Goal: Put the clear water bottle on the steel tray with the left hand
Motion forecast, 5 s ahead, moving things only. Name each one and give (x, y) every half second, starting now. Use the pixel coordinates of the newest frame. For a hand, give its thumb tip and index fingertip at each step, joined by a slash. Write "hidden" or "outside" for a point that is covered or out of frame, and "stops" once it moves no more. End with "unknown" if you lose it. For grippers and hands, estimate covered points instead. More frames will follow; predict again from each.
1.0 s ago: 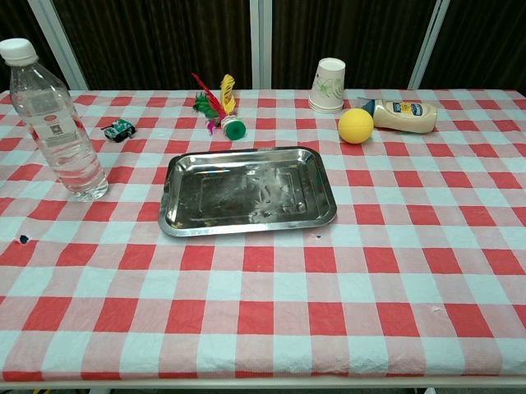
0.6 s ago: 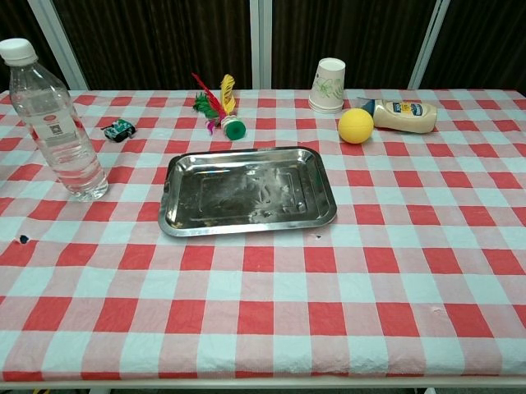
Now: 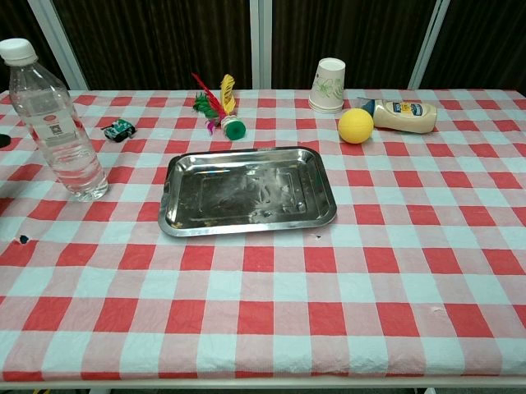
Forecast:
clear water bottle: (55, 126) (54, 126) (64, 130) (67, 113) (81, 7) (79, 5) (81, 25) (81, 18) (125, 55) (168, 93) (187, 103)
left robot hand: (9, 140)/(0, 103) (73, 137)/(51, 92) (108, 146)/(88, 102) (108, 106)/(85, 85) outside outside (123, 5)/(99, 0) (126, 1)/(102, 0) (171, 41)/(146, 26) (213, 86)/(189, 68) (230, 98)/(206, 82)

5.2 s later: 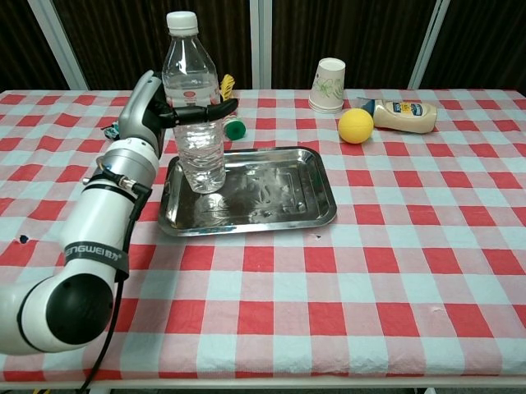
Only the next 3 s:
clear water bottle: (195, 108) (197, 108) (197, 108) (197, 126) (195, 125) (198, 127) (201, 127)
left robot hand: (237, 103)/(212, 87) (238, 102)/(214, 87) (238, 103)/(214, 87) (237, 107)/(211, 70) (217, 77)/(189, 25) outside outside

